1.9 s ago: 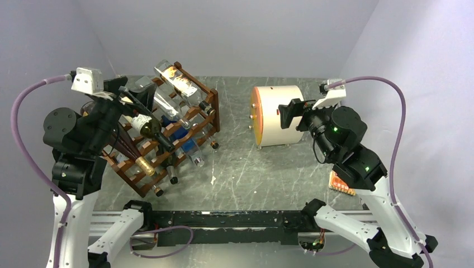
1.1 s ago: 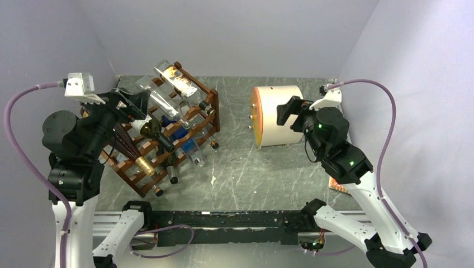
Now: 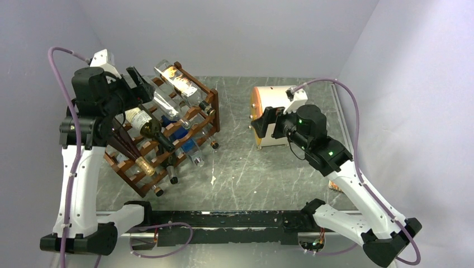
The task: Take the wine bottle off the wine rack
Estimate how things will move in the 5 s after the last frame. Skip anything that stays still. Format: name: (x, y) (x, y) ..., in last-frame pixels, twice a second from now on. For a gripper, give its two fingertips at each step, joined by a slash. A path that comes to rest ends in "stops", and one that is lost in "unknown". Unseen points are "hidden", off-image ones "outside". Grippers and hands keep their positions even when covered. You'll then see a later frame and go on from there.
robot's left gripper: (131, 95)/(154, 87) (103, 111)/(129, 99) (92, 134)/(117, 118) (98, 140)/(121, 123) (100, 139)/(120, 121) (103, 136)/(118, 121) (102, 139)/(117, 123) (102, 140)/(116, 123) (101, 142)/(115, 125) (100, 143)/(115, 126) (95, 139)/(111, 122)
robot's right gripper: (252, 122)/(273, 118) (239, 130)/(257, 122) (241, 137)/(258, 128) (241, 139)/(258, 129) (241, 139)/(258, 130) (241, 139)/(258, 130) (241, 139)/(258, 130) (239, 140)/(256, 131) stops

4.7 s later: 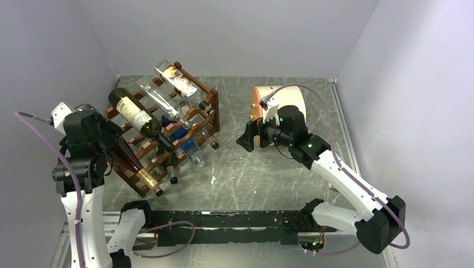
brown wine bottle with gold foil: (116, 141) (120, 135) (124, 128) (129, 121) (137, 117) (141, 117) (143, 118) (144, 118) (149, 116) (157, 117) (172, 120)
robot's left gripper: (97, 142)/(113, 125) (97, 137)/(114, 120) (105, 124)/(122, 109) (123, 116)/(139, 103) (133, 111)/(147, 99) (137, 111)/(152, 100) (141, 111)/(154, 101) (142, 114)/(156, 103) (146, 109)/(158, 100) (150, 105)/(163, 96) (140, 96)/(155, 89)
robot's right gripper: (237, 140)/(253, 132) (237, 140)/(253, 131) (239, 135)/(255, 124) (218, 144)/(228, 121) (186, 173)/(183, 143) (159, 167)/(150, 150) (145, 161)/(133, 152) (134, 157)/(130, 154) (135, 154)/(130, 152) (138, 151)/(133, 148) (157, 154)/(151, 150)

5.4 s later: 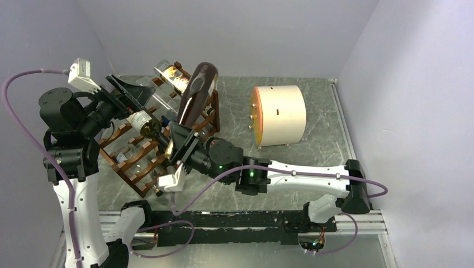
brown wine bottle with gold foil: (194, 102) (265, 72) (327, 87) (328, 104) (321, 112) (317, 109) stops
robot's left gripper: (137, 95)/(153, 88) (136, 96)/(153, 90) (138, 100)/(155, 94) (143, 103)/(159, 97) (145, 103)/(160, 98) (145, 104)/(161, 99) (145, 105)/(161, 101) (146, 107)/(161, 102) (140, 113)/(158, 107) (117, 117)/(140, 106) (123, 117)/(144, 105)
robot's right gripper: (171, 128)/(168, 123) (237, 66)/(243, 57) (315, 39)/(326, 35) (332, 64)/(341, 63) (329, 84)/(337, 85) (326, 81)/(334, 82) (322, 85)/(329, 86) (323, 74)/(338, 76) (330, 56)/(357, 61) (295, 68)/(324, 61) (296, 78)/(325, 76)

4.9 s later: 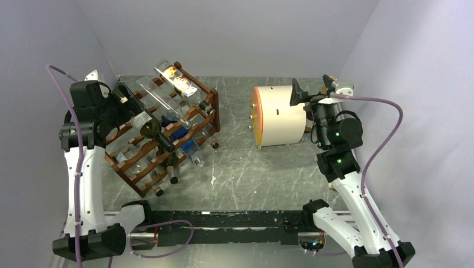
green wine bottle with white label: (139, 117) (139, 117) (139, 118) (136, 119) (134, 118) (129, 114) (129, 106) (146, 104) (161, 111) (168, 115) (170, 117)
robot's left gripper: (122, 118)/(143, 105) (127, 120)/(146, 107) (131, 120)/(146, 107) (125, 119)/(141, 105) (124, 119)/(140, 105) (119, 114)/(135, 100) (123, 106)/(139, 94) (145, 101)/(158, 94) (162, 106)/(174, 101) (169, 112)/(182, 108) (171, 113)/(184, 110)
robot's right gripper: (294, 78)/(323, 74) (303, 84)/(325, 93) (297, 88)/(322, 90) (280, 93)/(304, 88) (272, 94)/(295, 87) (269, 95)/(291, 88) (247, 101)/(268, 88) (211, 144)/(214, 117) (193, 156)/(183, 143) (178, 156)/(167, 151) (170, 158)/(158, 155)

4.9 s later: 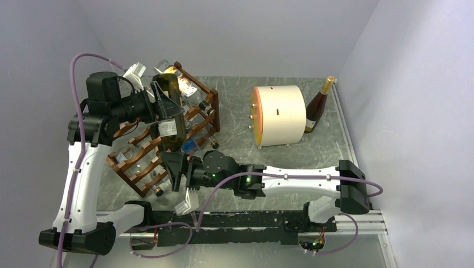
green wine bottle with white label: (170, 117) (170, 118) (171, 112) (219, 85) (291, 79) (318, 110) (326, 120) (334, 123) (335, 121) stops
robot's left gripper: (171, 113)/(184, 110) (172, 114)/(185, 111) (166, 108)/(182, 105) (141, 101)/(162, 98) (143, 105)/(163, 101) (147, 106)/(167, 102) (148, 106)/(168, 102) stops
robot's right gripper: (172, 159)/(160, 156) (162, 156)/(158, 156) (159, 150)/(155, 150) (175, 123)/(173, 120) (273, 66)/(280, 62) (307, 78)/(316, 77) (333, 95)/(341, 96) (343, 98)/(350, 101) (349, 98)/(355, 101) (349, 100)/(354, 103) (348, 96)/(354, 99)

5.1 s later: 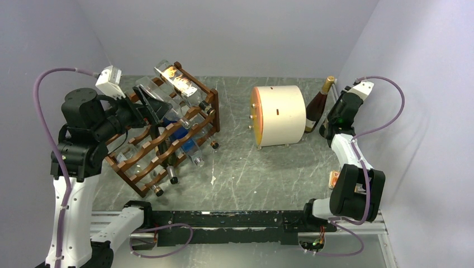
robot's left gripper: (152, 108)/(171, 105) (153, 110)/(172, 107) (154, 113)/(173, 110) (152, 113)/(172, 108) (152, 106)/(169, 95) (153, 108)/(167, 94) (159, 107)/(169, 93) (160, 104)/(166, 93) (157, 102)/(160, 92) (157, 98)/(160, 89) (172, 97)/(175, 90)
robot's right gripper: (348, 96)/(354, 99) (342, 93)/(357, 100) (350, 79)/(373, 91) (323, 62)/(350, 66) (288, 71)/(313, 68) (294, 74)/(317, 77) (294, 82)/(316, 84) (282, 92)/(304, 85) (277, 97)/(297, 87) (265, 101)/(281, 90) (221, 118)/(235, 94)

